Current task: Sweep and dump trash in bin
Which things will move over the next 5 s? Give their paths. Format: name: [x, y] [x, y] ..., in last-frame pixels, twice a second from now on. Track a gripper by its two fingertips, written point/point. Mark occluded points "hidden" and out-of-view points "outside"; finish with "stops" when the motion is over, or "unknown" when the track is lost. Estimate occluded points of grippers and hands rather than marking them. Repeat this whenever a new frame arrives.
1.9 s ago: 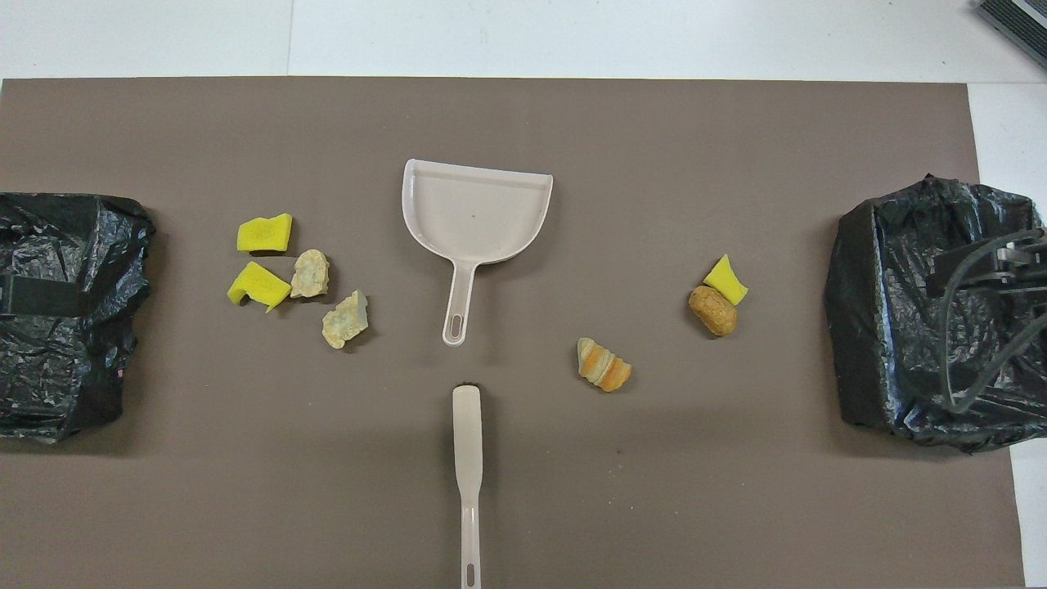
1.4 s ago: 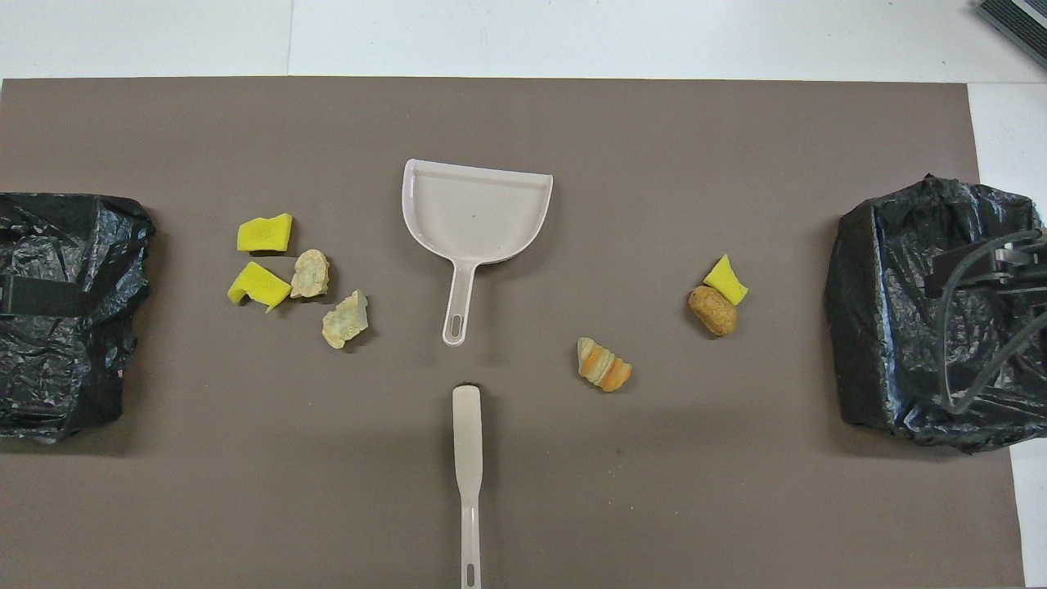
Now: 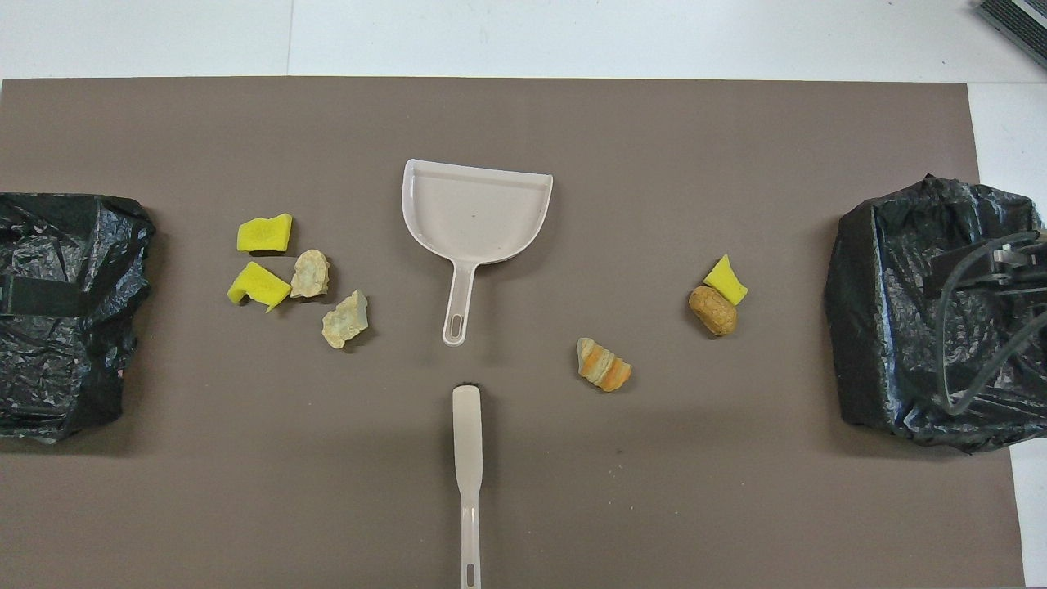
beige dustpan: [474, 226] [474, 226] [474, 226] [474, 226] [474, 226] [474, 226] [474, 226] [474, 226] [474, 226] [476, 221] [487, 207]
robot's right gripper: [1037, 292]/[939, 285] [1031, 291]/[934, 287] [1002, 289]/[906, 289] [852, 237]/[770, 240] [690, 240]/[619, 233] [587, 249]/[519, 239] [513, 278]/[449, 270] [488, 287]/[436, 284] [484, 293]/[443, 292] [476, 293]/[454, 293] [495, 270]/[474, 269]

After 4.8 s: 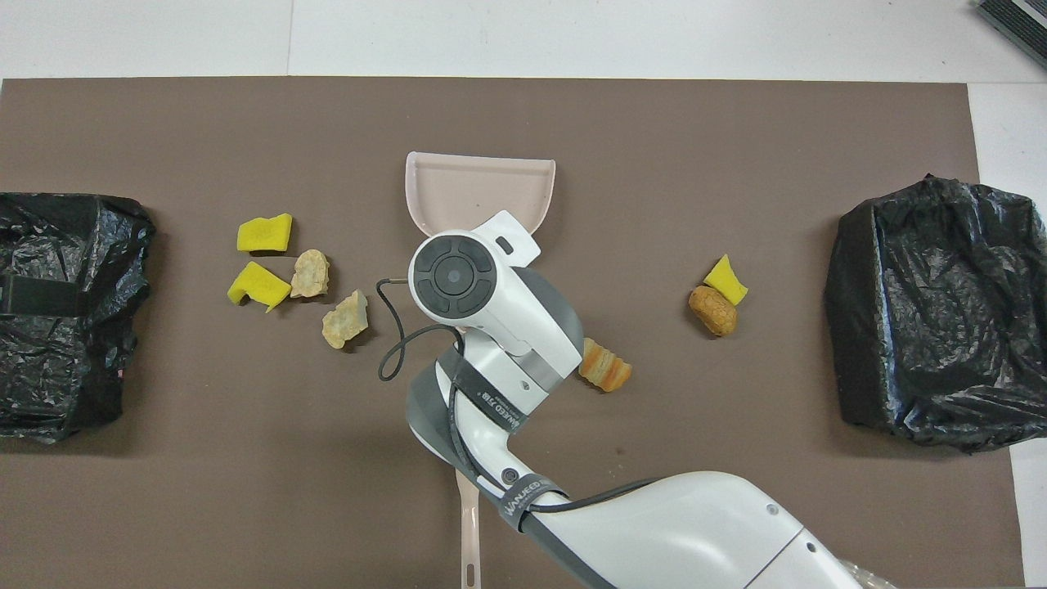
beige dustpan: [478, 214] [502, 195] [558, 181] [601, 195] [593, 252] [591, 294] [597, 317] [597, 322] [596, 325] [585, 327] [570, 330]
beige hand brush: [468, 481] [468, 481] [468, 481] [468, 481] [468, 481] [468, 481] [468, 481] [468, 481] [466, 481] [389, 419] [243, 324]
robot's left gripper: [76, 302]/outside [76, 302]/outside [80, 320]/outside [90, 322]/outside [307, 366]/[221, 356] [444, 455]/[373, 450] [489, 510]/[424, 506] [496, 518]/[436, 516] [474, 515]/[457, 515] [412, 458]/[394, 458] [248, 362]/[229, 363]
robot's right gripper: [486, 283]/[466, 282] [516, 267]/[494, 267] [605, 248]/[582, 254] [688, 236]/[670, 251] [692, 265]/[684, 286] [693, 294]/[691, 316] [695, 310]/[694, 332] [692, 309]/[692, 331] [690, 309]/[690, 331] [681, 305]/[682, 327] [658, 306]/[660, 328]

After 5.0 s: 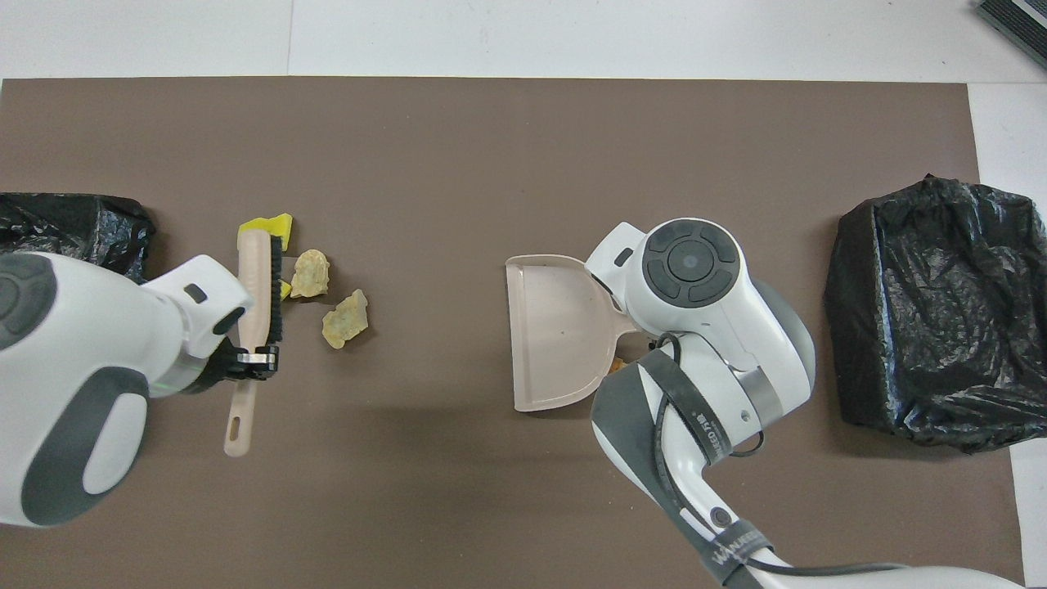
beige dustpan: [571, 330] [566, 326] [561, 322] [516, 315] [518, 329] [527, 327] [517, 327] stops
beige hand brush: [252, 332] [167, 252] [185, 241] [217, 283] [283, 317] [325, 327] [373, 342] [425, 364] [370, 350] [345, 401] [394, 423]
yellow sponge piece: [265, 234] [265, 234] [265, 234] [272, 237] [328, 252] [369, 258] [418, 276] [470, 295] [492, 297] [497, 296] [501, 294]
notched yellow sponge piece: [259, 286] [259, 286] [259, 286] [263, 289] [323, 310] [366, 317] [413, 335] [458, 358] [465, 344] [465, 337] [472, 335]
rounded bread piece: [309, 273] [309, 273] [309, 273] [309, 273] [351, 283] [393, 291] [441, 307] [493, 333] [510, 334] [514, 332] [519, 331]
pale bread chunk: [345, 319] [345, 319] [345, 319] [345, 319] [360, 330] [389, 345] [423, 372] hidden [443, 370] [443, 370] [454, 368]
robot's left gripper: [264, 372]/[244, 373] [170, 290]/[150, 289] [187, 275]/[170, 274] [218, 312]/[201, 310] [285, 347]/[268, 345] [329, 356]/[312, 355] [371, 371]/[355, 368] [427, 397]/[411, 393] [415, 372]/[397, 373] [341, 440]/[322, 445] [411, 453]/[394, 455]
robot's right gripper: [658, 306]/[660, 328] [656, 308]/[656, 330] [651, 308]/[650, 330] [614, 307]/[612, 329] [609, 325]/[607, 346] [619, 323]/[616, 344] [609, 326]/[607, 346] stops

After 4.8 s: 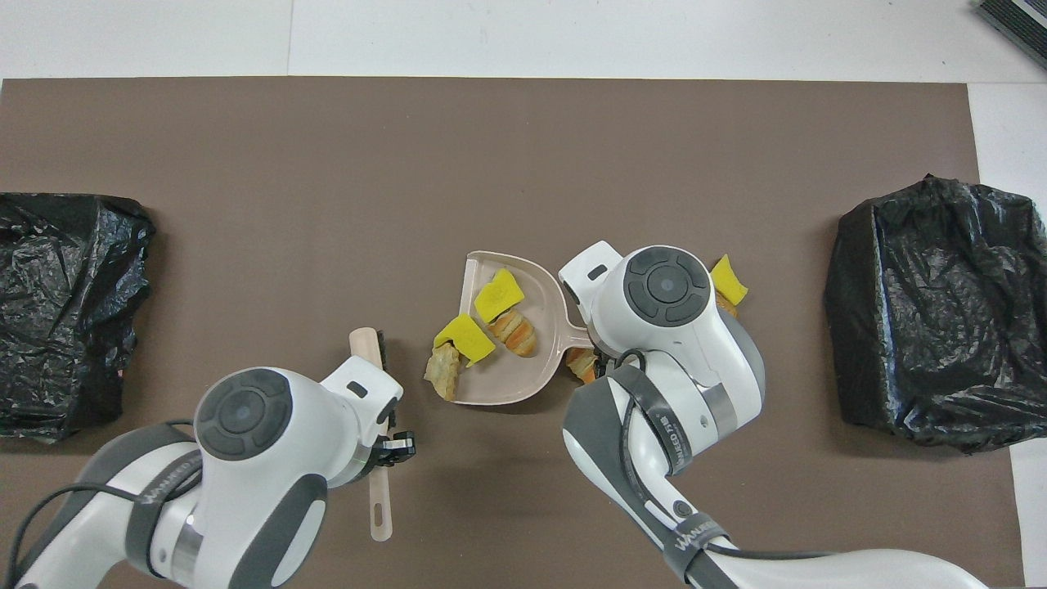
beige dustpan: [517, 327] [518, 328] [521, 328] [533, 319] [580, 292] [680, 259] [848, 254] [994, 311] [1027, 332] [1035, 330] [1036, 322]
beige hand brush: [375, 427] [425, 417] [445, 406] [422, 419] [405, 436] [422, 442] [438, 448] [443, 453] [450, 456] stops
yellow sponge piece: [497, 296] [507, 291] [514, 289] [528, 279] [574, 249] [668, 215] [832, 208] [980, 263] [1012, 285] [990, 278] [964, 269]
notched yellow sponge piece: [465, 337] [484, 332] [496, 330] [512, 321] [559, 294] [653, 264] [817, 257] [972, 316] [998, 335] [970, 334] [945, 332]
rounded bread piece: [514, 332] [526, 330] [537, 327] [553, 316] [603, 288] [699, 258] [863, 252] [1019, 303] [1036, 318] [1004, 315] [969, 312]
pale bread chunk: [443, 370] [470, 366] [482, 361] [497, 354] [544, 332] [637, 304] [802, 298] [964, 356] [989, 374] [978, 368] [966, 362]
robot's left gripper: [387, 456]/[370, 459] [438, 447]/[422, 447] [459, 432]/[443, 432] [434, 442]/[416, 444] [408, 477]/[389, 479] [433, 475]/[415, 476] [450, 478]/[433, 478] [456, 481]/[425, 482] [441, 423]/[374, 434] [339, 376]/[264, 383] [210, 355]/[133, 354]
robot's right gripper: [609, 327]/[607, 348] [611, 326]/[609, 347] [612, 325]/[610, 346] [621, 317]/[619, 338] [673, 281]/[672, 303] [794, 244]/[794, 268] [975, 246]/[975, 270] outside outside outside outside

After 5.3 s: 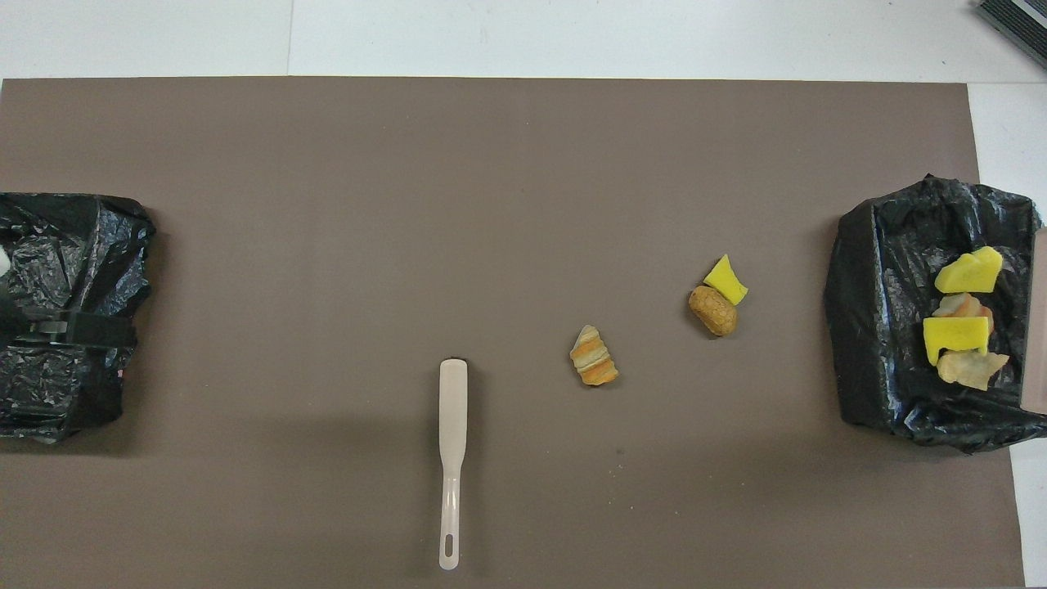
beige dustpan: [1041, 322] [969, 295] [884, 246] [759, 218] [624, 205] [529, 205] [494, 208] stops
robot's left gripper: [125, 334]/[41, 332] [91, 298]/outside [88, 297]/outside [74, 294]/outside [70, 290]/outside [71, 316]/outside [39, 286]/outside [87, 290]/outside [181, 266]/[98, 268] [268, 234]/[191, 234] [434, 234]/[366, 230]
robot's right gripper: outside outside [1017, 305]/[993, 324] [825, 298]/[800, 304] [649, 279]/[626, 280] [526, 280]/[504, 278] [513, 262]/[475, 258] [544, 239]/[479, 230] [593, 276]/[521, 278] [607, 340]/[535, 344] [583, 413]/[513, 417]

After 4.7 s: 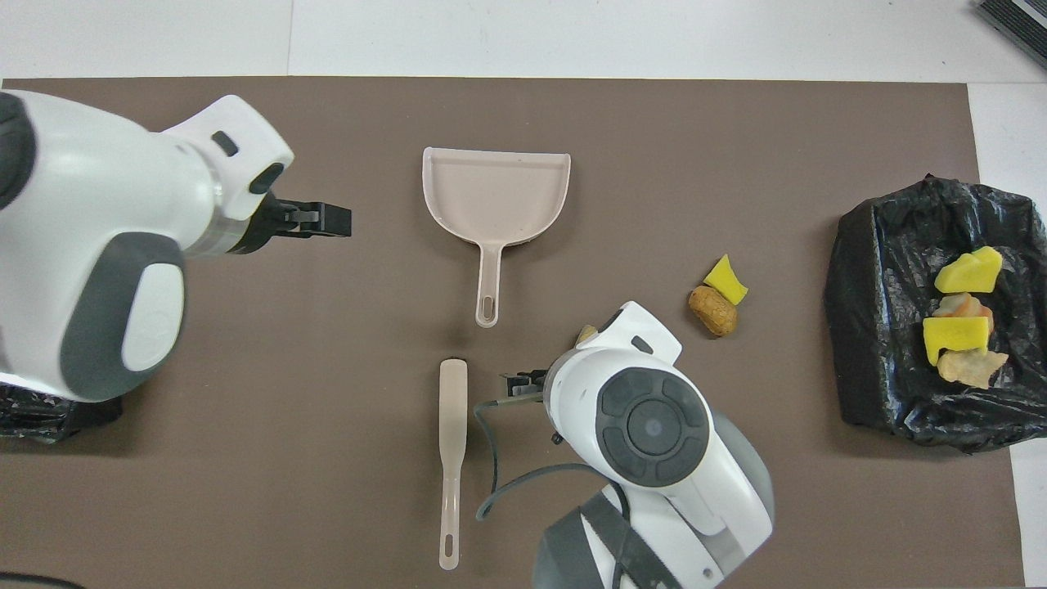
beige dustpan: [496, 208] [496, 208] [496, 208] [496, 208] [495, 204] [482, 191] [441, 182] [398, 196] [392, 247] [424, 275] [429, 279]
beige hand brush: [452, 456] [452, 456] [452, 456] [452, 456] [452, 456] [452, 458] [452, 464] [475, 447] [569, 396] [702, 350] [770, 342]
robot's left gripper: [345, 224]/[270, 222] [472, 253]/[407, 246] [509, 288]/[449, 282] [521, 288]/[462, 281] [504, 287]/[483, 285] [461, 258]/[441, 249] [406, 241]/[388, 228] [313, 233]/[302, 214] [284, 282]/[280, 262] [328, 312]/[324, 291] [342, 329]/[326, 278]
robot's right gripper: [600, 375]/[530, 379] [560, 432]/[492, 437] [526, 457]/[460, 461] [497, 466]/[440, 467] [489, 473]/[436, 474] [478, 479]/[445, 480] [465, 491]/[448, 492] [477, 485]/[459, 485] [583, 426]/[563, 426] [718, 366]/[698, 365] [801, 363]/[782, 363]

